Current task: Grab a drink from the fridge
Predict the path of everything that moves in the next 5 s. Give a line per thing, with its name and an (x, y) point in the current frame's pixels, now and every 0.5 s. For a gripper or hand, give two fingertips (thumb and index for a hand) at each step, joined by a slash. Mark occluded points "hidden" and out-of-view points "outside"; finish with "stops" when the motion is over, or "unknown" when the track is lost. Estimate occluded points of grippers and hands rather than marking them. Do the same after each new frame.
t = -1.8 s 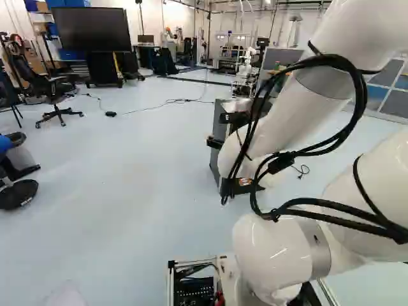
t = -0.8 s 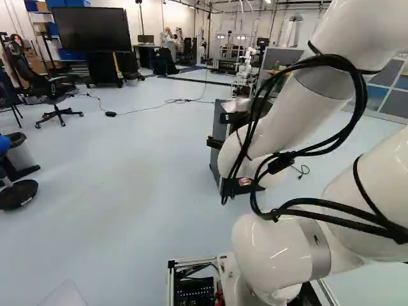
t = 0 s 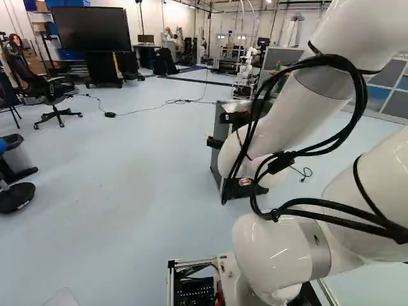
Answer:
robot's right gripper: (211, 137)/(239, 136) (211, 137)/(239, 136) (211, 137)/(239, 136) (211, 137)/(239, 136) (211, 137)/(239, 136) (211, 137)/(239, 136) (205, 133)/(232, 132) (206, 133)/(233, 135) (210, 132)/(236, 138) (214, 132)/(239, 140) (213, 129)/(237, 138)

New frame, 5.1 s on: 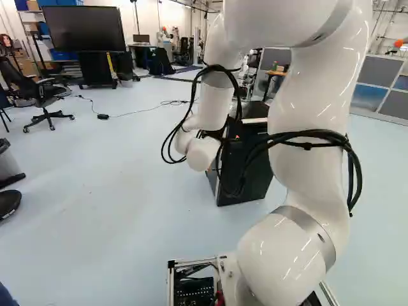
black mini fridge door: (250, 165) (250, 165) (250, 165) (250, 165) (250, 165) (250, 165) (250, 165) (250, 165) (250, 165) (255, 172) (260, 178)
robot's right gripper: (212, 128)/(236, 137) (214, 125)/(237, 135) (215, 123)/(237, 133) (217, 126)/(238, 137) (219, 129)/(239, 140) (222, 128)/(241, 139) (227, 128)/(246, 139) (227, 128)/(246, 139) (228, 127)/(247, 138) (236, 130)/(256, 142) (248, 138)/(268, 153)

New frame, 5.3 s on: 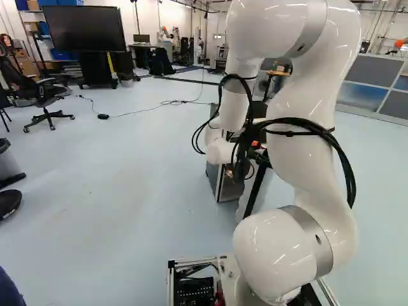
black mini fridge door: (265, 180) (270, 182) (280, 185) (287, 186) (292, 186) (294, 186) stops
human hand: outside (0, 253)/(4, 239) (1, 271)/(29, 295) (2, 277)/(36, 292) (2, 293)/(45, 300) (2, 300)/(45, 305) (2, 296)/(42, 304) (1, 298)/(38, 305) (1, 297)/(38, 304) (1, 295)/(36, 304) (1, 293)/(33, 304)
robot's right gripper: (257, 145)/(279, 161) (274, 151)/(297, 170) (288, 156)/(313, 178) (304, 161)/(330, 186) (320, 161)/(344, 187) (329, 164)/(350, 191) (327, 166)/(346, 193) (328, 160)/(348, 189) (316, 162)/(338, 189) (312, 155)/(331, 180) (313, 155)/(325, 179)

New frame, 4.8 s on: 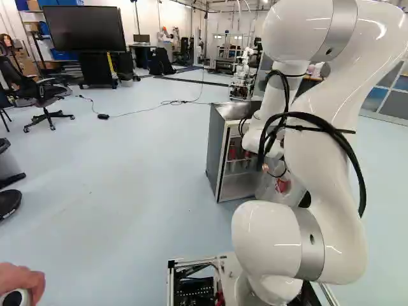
black mini fridge door: (293, 186) (299, 185) (305, 183) (308, 181) (311, 179) (314, 176) stops
human hand: (1, 294)/(34, 304) (1, 292)/(33, 304) (1, 293)/(33, 304) (1, 292)/(33, 304) (1, 292)/(30, 304) (2, 287)/(26, 302) (4, 263)/(21, 288) (6, 239)/(16, 275) (3, 223)/(7, 263) (1, 238)/(3, 283) outside
robot's right gripper: (314, 154)/(329, 179) (315, 153)/(326, 177) (317, 147)/(325, 169) (314, 140)/(321, 162) (316, 136)/(321, 157) (321, 134)/(324, 155) (319, 133)/(327, 154) (310, 126)/(325, 145) (300, 120)/(321, 136) (290, 116)/(315, 128) (281, 114)/(308, 123)

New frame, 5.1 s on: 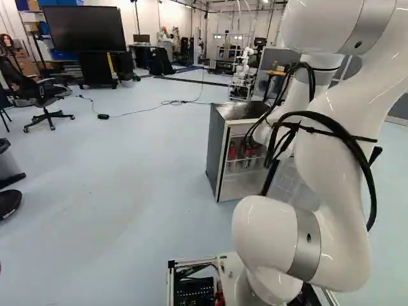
robot's right gripper: (280, 114)/(307, 123) (271, 117)/(297, 122) (257, 123)/(282, 125) (253, 134)/(276, 136) (251, 140)/(274, 142) (250, 144)/(272, 147) (247, 147)/(268, 149) (245, 150)/(265, 152) (242, 152)/(262, 154) (240, 153)/(258, 155) (238, 152)/(256, 153)

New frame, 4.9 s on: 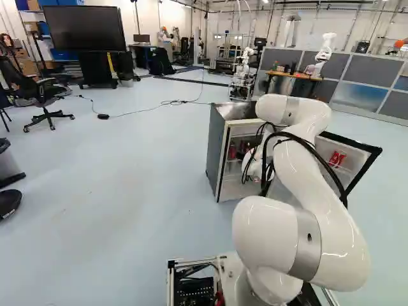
robot's right gripper: (238, 152)/(256, 153) (238, 150)/(256, 151) (239, 148)/(257, 148) (241, 148)/(257, 149) (241, 147)/(257, 148) (243, 147)/(254, 147) (245, 145)/(252, 145) (246, 144)/(252, 144) (246, 147)/(252, 147) (246, 148)/(253, 149) (246, 153)/(253, 153)

